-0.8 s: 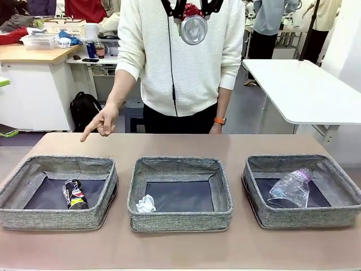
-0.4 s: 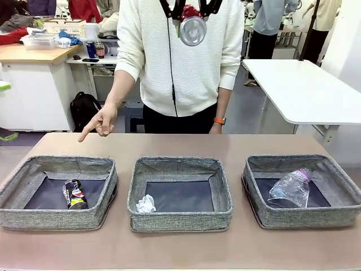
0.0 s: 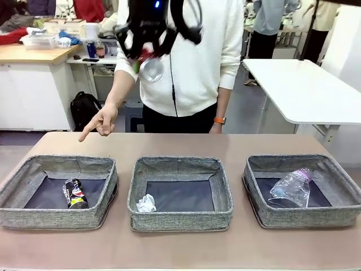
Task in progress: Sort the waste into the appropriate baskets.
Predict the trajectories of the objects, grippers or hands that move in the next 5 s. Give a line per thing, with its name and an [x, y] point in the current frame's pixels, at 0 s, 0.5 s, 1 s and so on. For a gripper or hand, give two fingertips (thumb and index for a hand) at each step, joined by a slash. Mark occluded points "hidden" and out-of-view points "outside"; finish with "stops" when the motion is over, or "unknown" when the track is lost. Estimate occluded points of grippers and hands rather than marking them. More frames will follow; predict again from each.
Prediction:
crushed red soda can: [149, 65] [85, 128] [73, 144] [69, 151] [66, 160] [74, 173] [74, 177] stops
hand on the left: [106, 134]/[80, 141] [106, 135]/[80, 142] [107, 135]/[81, 142] [107, 135]/[82, 143] [107, 135]/[83, 143] [108, 135]/[84, 143] [121, 134]/[106, 141] [154, 134]/[148, 140] [146, 140]/[140, 146] [137, 140]/[133, 147] [138, 140]/[134, 147]
robot's right gripper: [156, 65]/[142, 66] [81, 142]/[67, 144] [80, 145]/[66, 147] [70, 154]/[58, 160] [68, 154]/[55, 163] [74, 152]/[54, 165] [78, 144]/[54, 160] [95, 124]/[61, 134] [135, 121]/[96, 127] [123, 120]/[85, 127] [157, 91]/[114, 80]

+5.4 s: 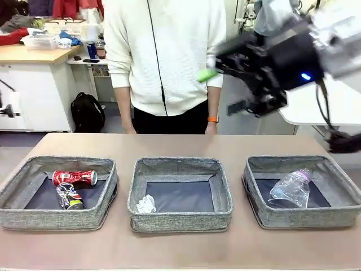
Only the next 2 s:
hand on the left: [136, 140]/[133, 147] [141, 140]/[137, 147] [145, 141]/[140, 148] [149, 141]/[145, 148] [149, 141]/[145, 148]
robot's left gripper: outside outside outside outside/[19, 129] [3, 86]/[22, 126]
robot's right gripper: [218, 107]/[191, 76] [248, 128]/[239, 94] [255, 126]/[246, 92] [331, 119]/[343, 74] [330, 123]/[340, 78]

